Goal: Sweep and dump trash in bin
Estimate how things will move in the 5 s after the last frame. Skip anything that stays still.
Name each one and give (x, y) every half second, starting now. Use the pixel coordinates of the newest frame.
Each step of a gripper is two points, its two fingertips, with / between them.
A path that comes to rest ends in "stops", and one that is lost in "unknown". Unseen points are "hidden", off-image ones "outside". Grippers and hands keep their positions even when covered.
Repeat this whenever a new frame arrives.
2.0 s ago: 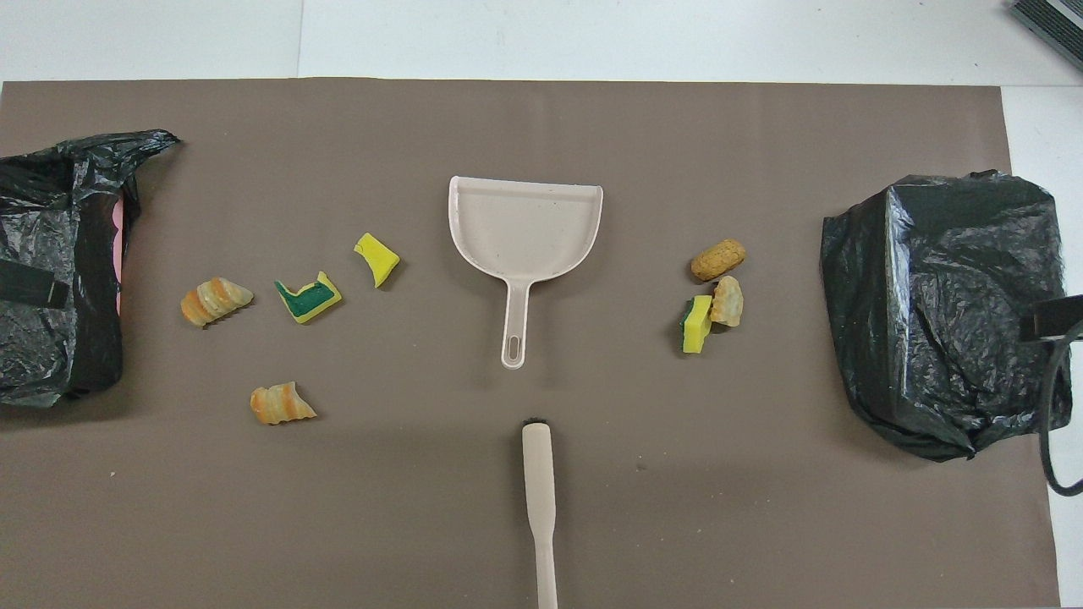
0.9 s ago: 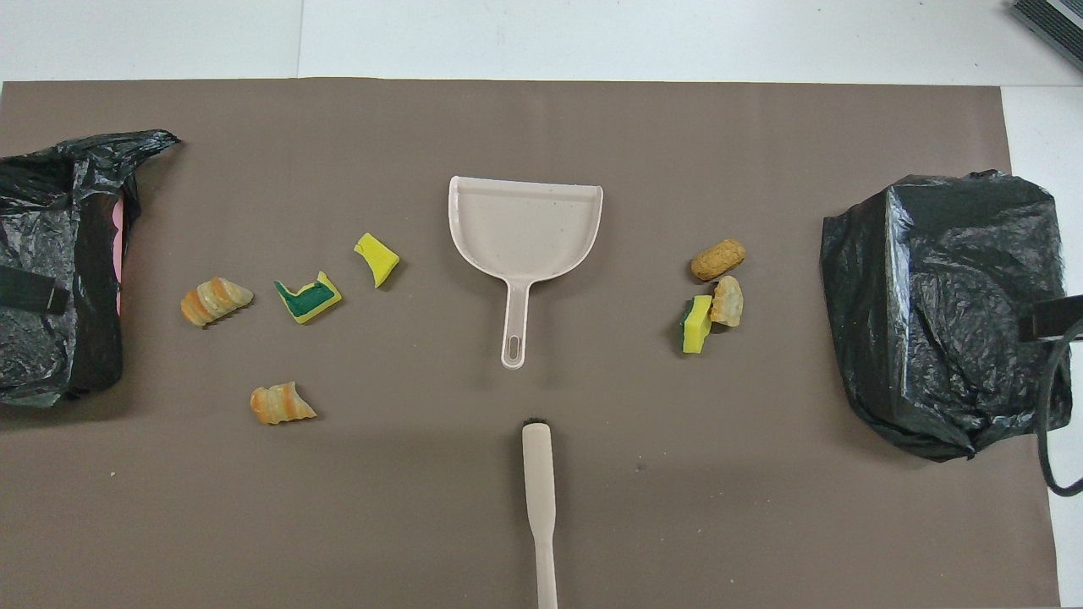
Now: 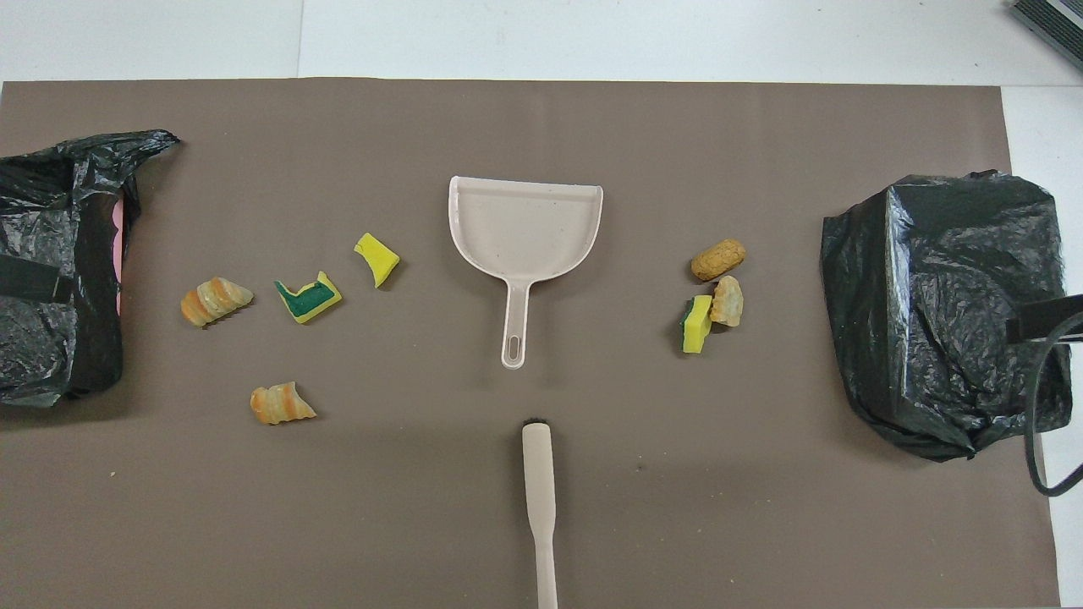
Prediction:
beige hand brush: (541, 521) (541, 521) (541, 521) (541, 521) (541, 521) (541, 521) (541, 521) (541, 521) (541, 521) (530, 517) (478, 493)
robot's left gripper: (60, 288)/outside (126, 298)/(23, 278) (266, 362)/(169, 341) (407, 409)/(319, 400) (479, 460)/(400, 452) (528, 504)/(454, 496) (574, 562)/(506, 555) (573, 581)/(519, 580) (565, 573)/(529, 574) (553, 565)/(535, 566) (497, 544)/(478, 547)
robot's right gripper: outside/(1015, 330) (1063, 313)/(965, 311) (919, 268)/(835, 269) (840, 280)/(762, 280) (768, 290)/(695, 283) (720, 301)/(650, 292) (636, 286)/(573, 270) (576, 299)/(514, 278) (538, 319)/(477, 303) (543, 336)/(489, 324) (529, 332)/(499, 326)

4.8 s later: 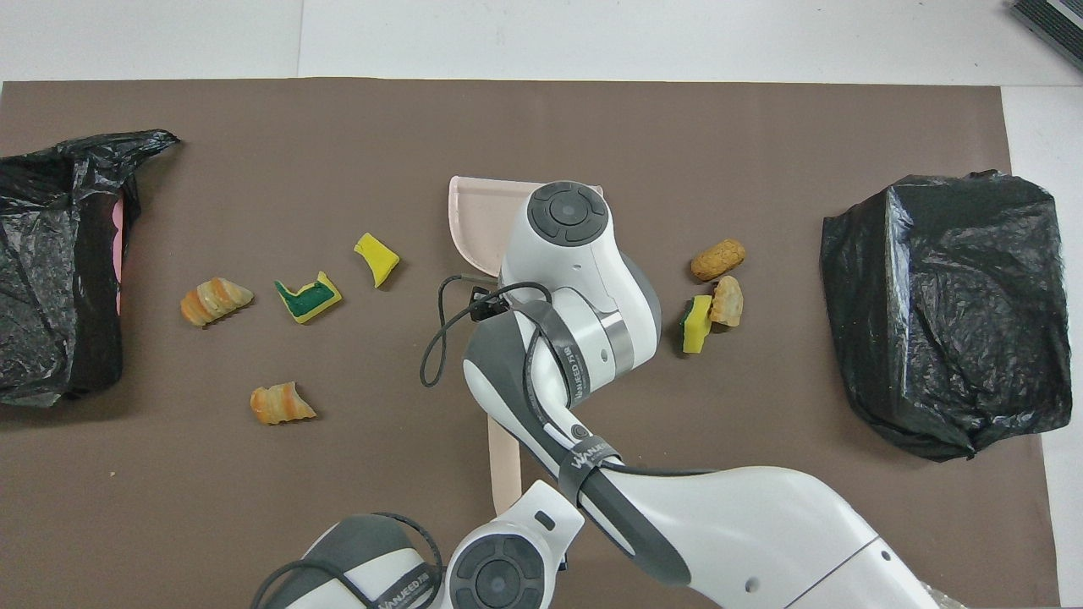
beige dustpan: (525, 240) (533, 240) (528, 229) (515, 250) (505, 279) (498, 310) (484, 323) (477, 326) (477, 326) (477, 326) (470, 337)
beige hand brush: (509, 511) (417, 456) (336, 387) (227, 339) (157, 313) (176, 324) (245, 328) (316, 337) (372, 353) (392, 372) (298, 424)
striped croissant piece: (215, 301) (215, 301) (215, 301) (215, 301) (215, 301) (227, 301) (296, 302) (370, 309) (425, 318) (459, 324) (448, 336)
green and yellow sponge piece: (308, 298) (308, 298) (308, 298) (308, 298) (308, 298) (314, 301) (346, 321) (386, 348) (440, 358) (475, 364) (470, 373)
yellow sponge wedge: (376, 259) (376, 259) (376, 259) (376, 259) (376, 259) (376, 259) (376, 259) (384, 260) (451, 274) (494, 283) (481, 291)
robot's left gripper: (526, 557)/(507, 558) (425, 482)/(407, 487) (309, 376)/(290, 383) (203, 350)/(183, 356) (172, 348)/(152, 353) (186, 363)/(166, 365) (248, 364)/(230, 362) (319, 378)/(302, 374) (402, 403)/(385, 399) (372, 425)/(354, 423) (298, 469)/(278, 474)
robot's right gripper: (539, 335)/(492, 325) (525, 328)/(504, 323) (566, 305)/(544, 308) (611, 314)/(595, 329) (609, 324)/(599, 343) (595, 342)/(587, 362) (577, 355)/(569, 375) stops

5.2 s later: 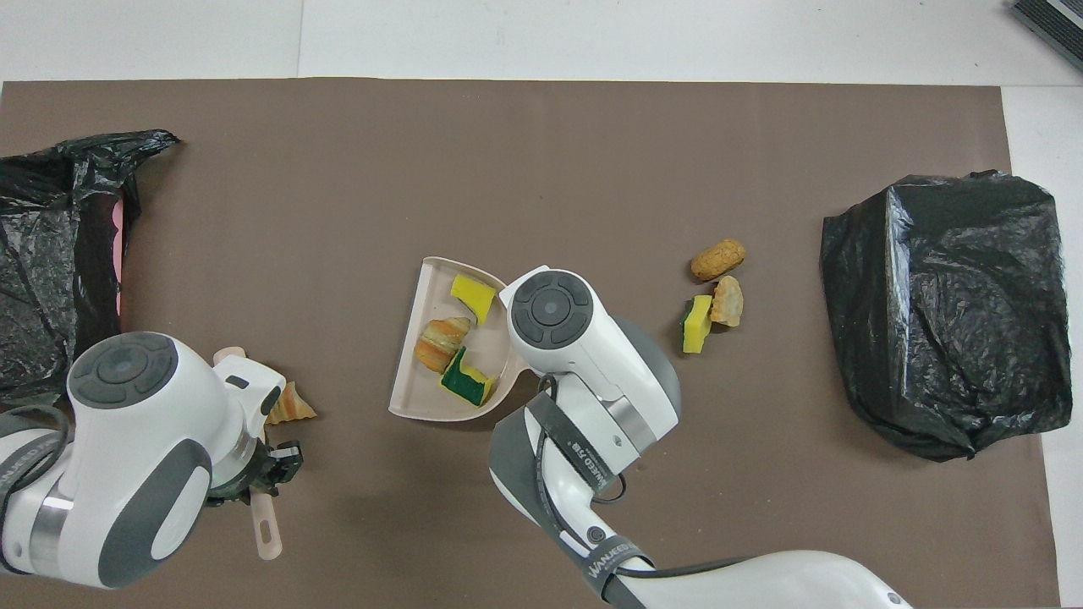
beige dustpan: (465, 343) (464, 348) (490, 374) (513, 375) (515, 372) (513, 369) (513, 368) (512, 366) (557, 332) (676, 249) (807, 238)
beige hand brush: (249, 452) (245, 463) (272, 435) (325, 424) (396, 423) (435, 417) (448, 410) (428, 421) (416, 447) (456, 488) (472, 512)
striped croissant piece: (442, 343) (440, 348) (466, 370) (489, 369) (490, 366) (488, 361) (490, 356) (489, 355) (535, 320) (654, 234) (784, 222)
striped croissant piece: (281, 403) (281, 403) (302, 397) (364, 388) (425, 387) (443, 386) hidden (465, 384) (501, 350) (612, 267) (744, 259)
green and yellow sponge piece: (467, 379) (465, 384) (487, 404) (505, 400) (506, 398) (504, 395) (505, 394) (505, 393) (549, 363) (659, 292) (789, 286)
yellow sponge wedge: (472, 296) (470, 301) (492, 320) hidden hidden hidden hidden hidden hidden (723, 183) (825, 189)
robot's left gripper: (275, 484)/(255, 492) (281, 490)/(262, 499) (302, 467)/(284, 476) (341, 458)/(324, 463) (422, 460)/(405, 463) (459, 456)/(441, 459) (469, 452)/(451, 456) (423, 471)/(404, 473) (414, 497)/(395, 499) (473, 537)/(454, 540) (495, 581)/(476, 583)
robot's right gripper: (572, 354)/(567, 375) (577, 367)/(573, 388) (592, 384)/(587, 406) (619, 397)/(611, 418) (614, 394)/(606, 414) (613, 394)/(605, 414) (611, 393)/(603, 413) (610, 392)/(602, 412) (655, 348)/(644, 369) (789, 300)/(776, 321) (1049, 300)/(1040, 323)

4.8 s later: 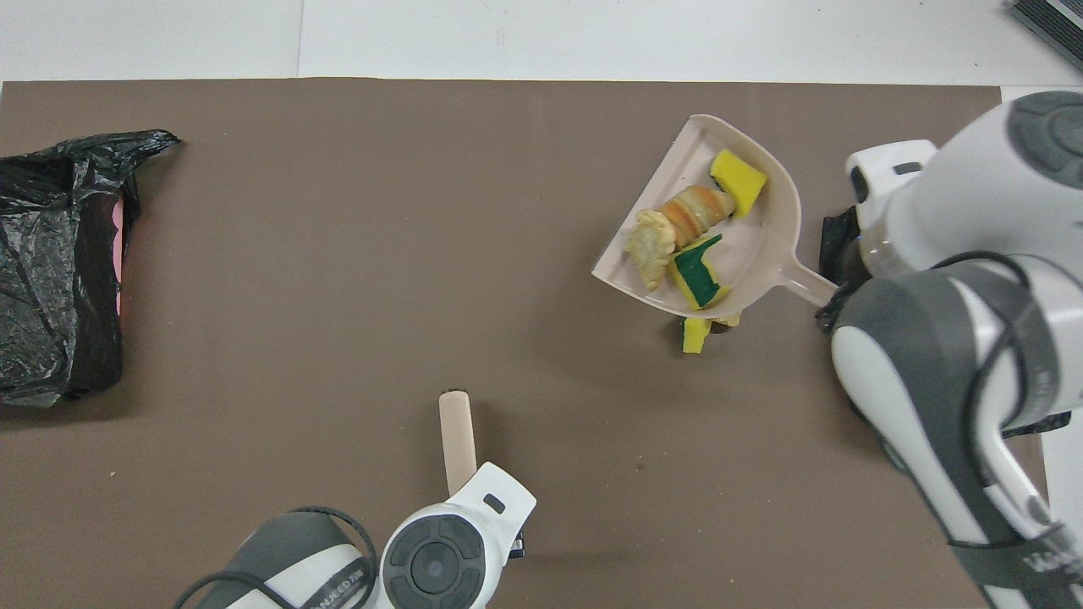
beige dustpan: (717, 228) (985, 258) (1050, 302) (1042, 314) (1040, 309) (1037, 309) (1038, 307) (1049, 304) (1011, 288) (869, 255) (797, 240)
beige hand brush: (465, 501) (485, 534) (484, 544) (478, 542) (477, 540) (481, 536) stops
striped croissant piece: (696, 211) (958, 243) (1034, 292) (1028, 307) (1021, 304) (963, 304) (923, 304) (922, 304) (922, 304) hidden hidden
striped croissant piece: (652, 245) (927, 285) (1019, 352) (1033, 366) (1029, 365) (984, 374) (955, 381) (956, 381) (956, 381) hidden hidden
green and yellow sponge piece: (699, 274) (967, 309) (1063, 334) (1066, 333) (1064, 328) (1030, 334) (966, 351) (933, 360) (932, 360) (932, 360) hidden
yellow sponge wedge: (738, 179) (997, 209) (1053, 247) (1031, 261) (1023, 259) (970, 258) (935, 260) (947, 254) (943, 260) (943, 261) hidden
robot's left gripper: (492, 569)/(473, 571) (498, 592)/(480, 594) (495, 596)/(477, 597) (494, 590)/(470, 590) (503, 523)/(439, 523) (423, 410)/(343, 406) (243, 312)/(141, 303) (167, 275)/(62, 269) (125, 272)/(18, 265) (139, 278)/(32, 268) (125, 282)/(17, 273)
robot's right gripper: (963, 287)/(952, 310) outside outside outside outside outside outside outside outside (1000, 333)/(977, 357) (750, 356)/(722, 364)

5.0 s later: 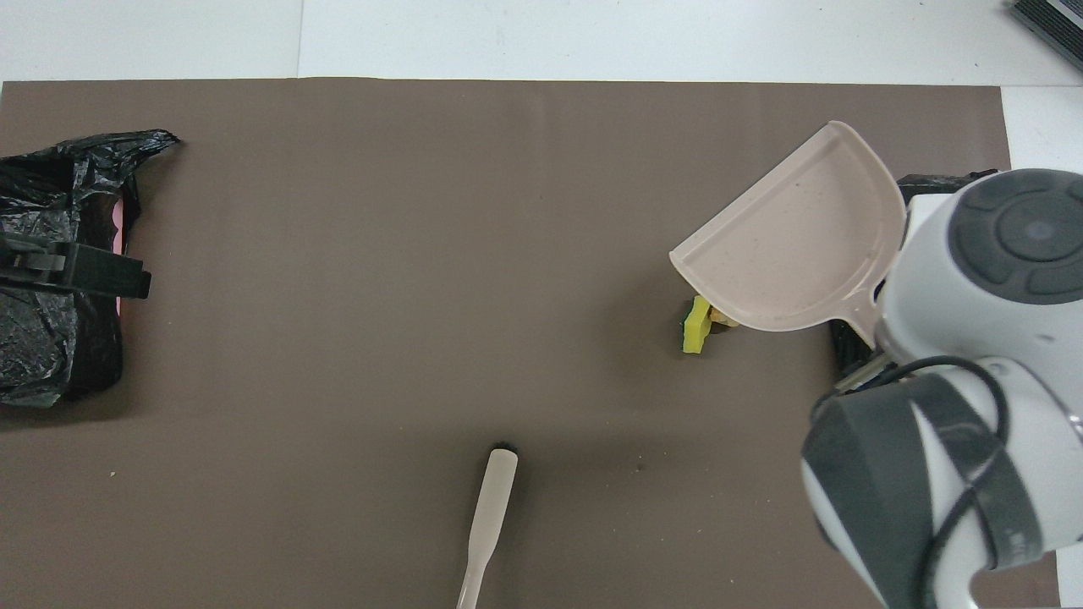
beige dustpan: (807, 242) (578, 196) (522, 190) (492, 214) (489, 222) (489, 222) (489, 222) (489, 222) (489, 222) (489, 222) (480, 222)
robot's left gripper: (126, 282)/(18, 273) (122, 282)/(14, 274) (124, 283)/(17, 275) (119, 305)/(11, 298) (120, 287)/(15, 280) (235, 225)/(146, 213) (368, 222)/(293, 209) (475, 274)/(409, 265) (494, 293)/(431, 288) (501, 288)/(443, 289) (485, 289)/(463, 289)
robot's right gripper: (761, 359)/(733, 367) (581, 298)/(558, 298) (508, 290)/(487, 287) (485, 314)/(464, 311) (512, 304)/(448, 297) (548, 338)/(474, 333) (526, 482)/(451, 466) (500, 576)/(435, 556) (500, 606)/(438, 586) (488, 596)/(447, 582) (485, 586)/(468, 580)

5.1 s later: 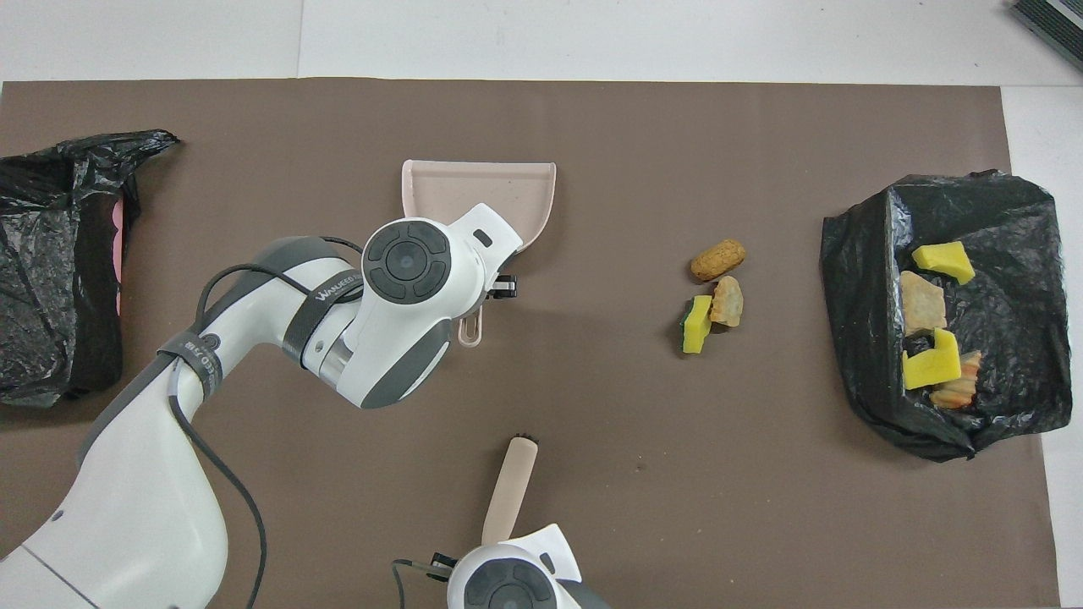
beige dustpan: (477, 222) (480, 225) (481, 257) (493, 288) (502, 302) (519, 315) stops
beige hand brush: (498, 533) (570, 498) (770, 407) (775, 394) (761, 394) (687, 408) (592, 395) (711, 341) (745, 326) (688, 351) (621, 372)
yellow sponge piece: (697, 325) (697, 325) (697, 325) (697, 325) (690, 327) (642, 336) (544, 332) (541, 333) (540, 333) (540, 333) (509, 338)
pale bread piece: (726, 301) (726, 301) (726, 301) (726, 301) (721, 300) (701, 293) (701, 293) (701, 293) (681, 299) (632, 314) (560, 328)
brown oval nugget: (717, 259) (717, 259) (717, 259) (717, 259) (717, 259) (717, 259) (717, 259) (717, 259) (697, 265) (645, 279) (589, 294)
robot's left gripper: (484, 289)/(463, 289) (454, 307)/(433, 299) (427, 321)/(410, 306) (413, 333)/(404, 313) (439, 344)/(432, 323) (442, 350)/(436, 329) (437, 349)/(431, 328) (434, 352)/(428, 331) stops
robot's right gripper: (500, 572)/(482, 566) (644, 523)/(624, 517) (790, 441)/(770, 441) (805, 419)/(786, 422) (753, 435)/(735, 437) (640, 451)/(623, 451) (585, 433)/(568, 432) (759, 356)/(741, 361) (818, 338)/(803, 346) (743, 379)/(727, 384) (631, 409)/(615, 412)

